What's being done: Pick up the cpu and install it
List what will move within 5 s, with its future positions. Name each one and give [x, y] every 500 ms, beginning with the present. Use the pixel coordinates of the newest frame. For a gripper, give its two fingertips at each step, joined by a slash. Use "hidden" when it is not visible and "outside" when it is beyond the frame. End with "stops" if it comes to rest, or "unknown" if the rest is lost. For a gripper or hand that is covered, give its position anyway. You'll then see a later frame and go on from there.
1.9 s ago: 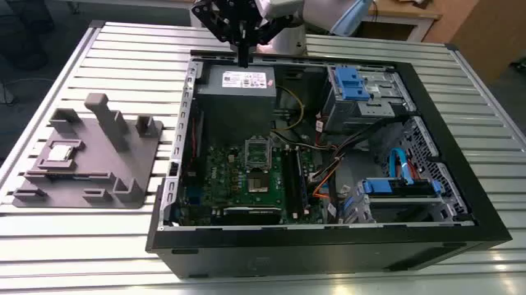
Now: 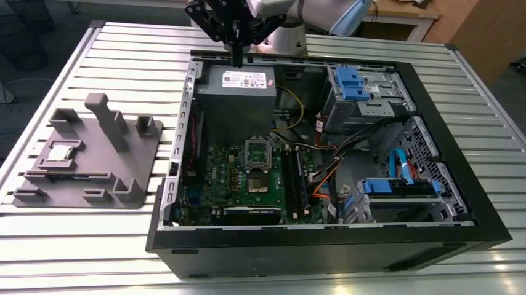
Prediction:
gripper: [239, 70]/[239, 70] [234, 70]/[234, 70] [229, 70]/[229, 70] [224, 70]/[224, 70] [224, 70]/[223, 70] [221, 70]/[221, 70] [214, 70]/[213, 70] [205, 70]/[205, 70] [198, 70]/[198, 70] [194, 70]/[194, 70] [192, 70]/[191, 70]

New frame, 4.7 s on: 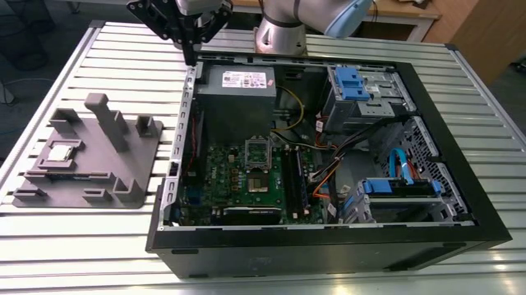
gripper: [193, 70]/[193, 70] [191, 70]/[191, 70] [190, 70]/[190, 70] [190, 70]/[190, 70] [190, 70]/[190, 70] [186, 70]/[186, 70] [180, 70]/[180, 70] [179, 70]/[178, 70] [177, 70]/[177, 70] stops

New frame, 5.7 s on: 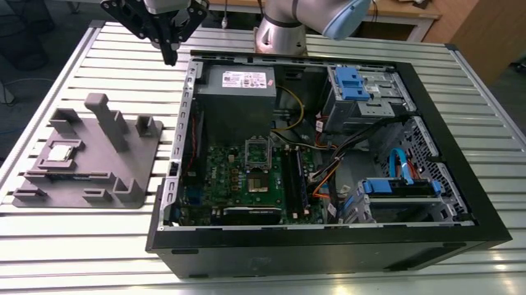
gripper: [173, 70]/[172, 70] [170, 70]/[170, 70] [161, 70]/[161, 70] [149, 70]/[149, 70] [137, 70]/[137, 70] [127, 70]/[127, 70] [118, 70]/[118, 70] [110, 70]/[110, 70] [102, 70]/[101, 70] [94, 69]/[93, 69] [86, 69]/[85, 69]

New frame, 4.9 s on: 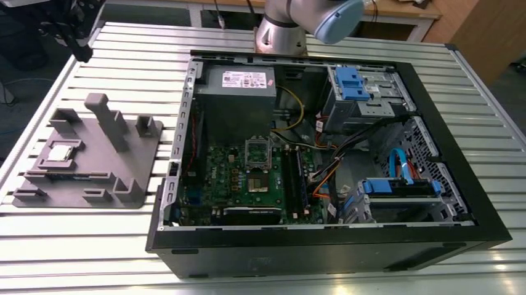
gripper: [87, 69]/[87, 69] [79, 69]/[79, 69] [71, 69]/[71, 69] [63, 69]/[63, 69] [55, 68]/[55, 68] [47, 68]/[47, 68] [40, 68]/[39, 68] [32, 68]/[31, 68] [25, 68]/[25, 68] stops

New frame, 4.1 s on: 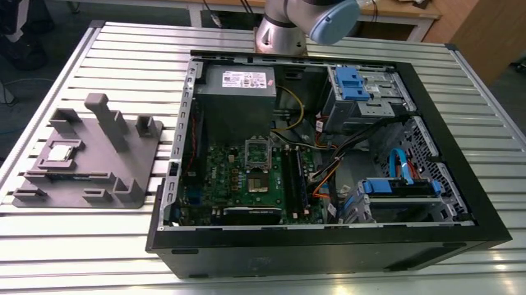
gripper: [25, 68]/[25, 68] [25, 68]/[24, 68] [25, 69]/[25, 69] [26, 73]/[26, 73] [27, 77]/[26, 77] [27, 81]/[27, 81] [28, 85]/[28, 85] [29, 86]/[28, 86] [30, 88]/[30, 88] [33, 93]/[33, 93] [34, 97]/[33, 97]

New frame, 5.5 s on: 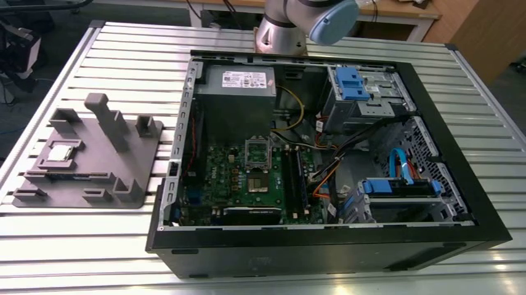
gripper: [34, 101]/[33, 101] [36, 105]/[35, 105] [37, 108]/[36, 108] [38, 111]/[38, 111] [39, 115]/[39, 115] [40, 115]/[39, 115] [40, 116]/[40, 116] stops

